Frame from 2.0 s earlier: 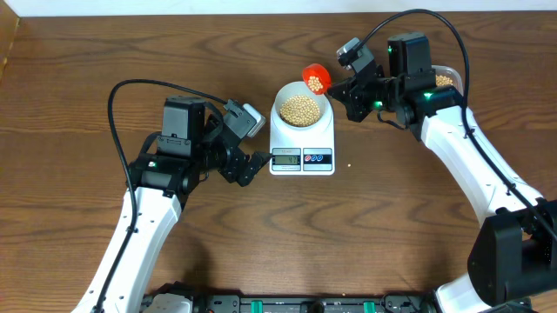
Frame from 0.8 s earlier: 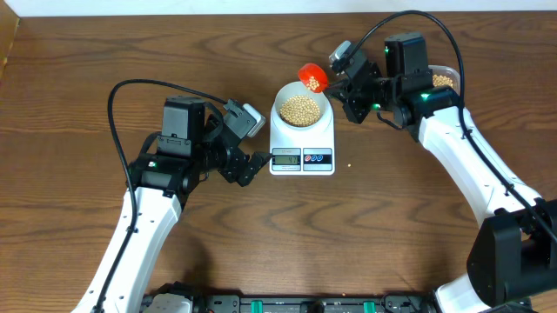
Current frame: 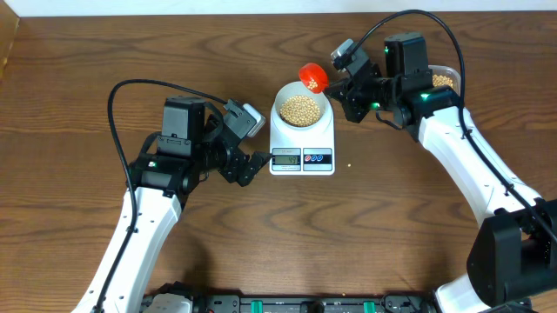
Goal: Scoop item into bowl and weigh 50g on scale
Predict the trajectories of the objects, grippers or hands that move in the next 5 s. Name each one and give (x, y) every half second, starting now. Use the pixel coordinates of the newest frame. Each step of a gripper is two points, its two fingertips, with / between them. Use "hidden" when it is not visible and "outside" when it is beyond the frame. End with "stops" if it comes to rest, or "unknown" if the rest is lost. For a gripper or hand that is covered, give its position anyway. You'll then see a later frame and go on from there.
red measuring scoop: (320, 82) (320, 82) (321, 81) (329, 73) (387, 61) (436, 68) (449, 75) (452, 76) (454, 76) (448, 81) (442, 86)
robot's right gripper: (327, 90)/(327, 90) (327, 90)/(327, 90) (327, 90)/(327, 90) (329, 83)/(329, 83) (397, 61)/(397, 61) (439, 80)/(439, 80) (457, 82)/(457, 82) (453, 83)/(453, 83) (454, 84)/(454, 84) (446, 84)/(446, 84) (444, 76)/(444, 76)

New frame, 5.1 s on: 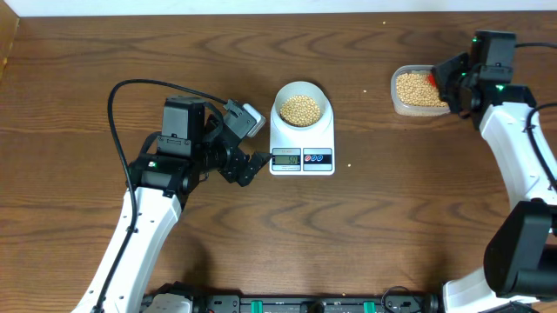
red measuring scoop: (440, 87) (437, 91) (434, 96) (430, 100) (428, 103) stops
robot's right gripper: (439, 75)/(439, 75) (431, 76)/(431, 76) (428, 75)/(432, 84) (420, 70)/(436, 100) (413, 87)/(440, 118) (409, 98)/(444, 121) (423, 104)/(470, 112) (427, 100)/(476, 105) stops

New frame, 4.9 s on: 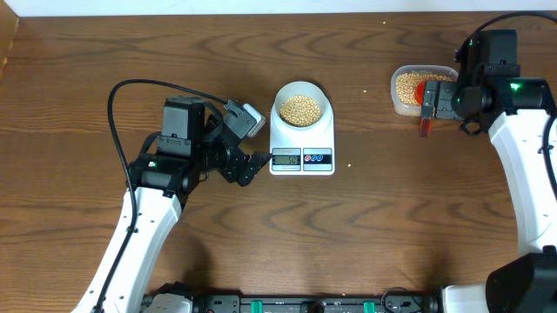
robot's left gripper: (242, 129)/(269, 157) (243, 130)/(270, 157) (269, 137)/(293, 163) (264, 141)/(296, 156) (267, 151)/(302, 160) (265, 166)/(299, 172) (268, 166)/(304, 172) (267, 167)/(302, 172) (268, 165)/(303, 171) (268, 165)/(303, 171) (234, 174)/(272, 179)

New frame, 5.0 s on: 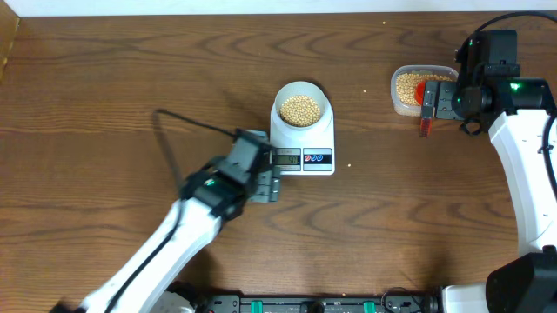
robot's left gripper: (234, 174)/(272, 179) (194, 194)/(234, 196) (184, 181)/(221, 181) (173, 177)/(211, 175) (168, 177)/(207, 176) stops
robot's right gripper: (428, 101)/(477, 105) (428, 101)/(477, 105) (428, 100)/(477, 105) (428, 101)/(477, 105) (428, 101)/(477, 105) (428, 100)/(477, 105) (428, 101)/(477, 105) (428, 99)/(477, 103) (414, 86)/(461, 89) (416, 139)/(463, 140) (421, 168)/(470, 169)

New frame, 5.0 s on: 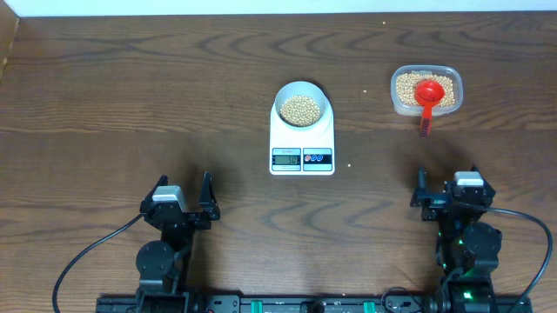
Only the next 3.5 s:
robot's right gripper: (421, 168)/(470, 169) (437, 173)/(487, 179) (439, 172)/(490, 178) (428, 172)/(479, 175) stops

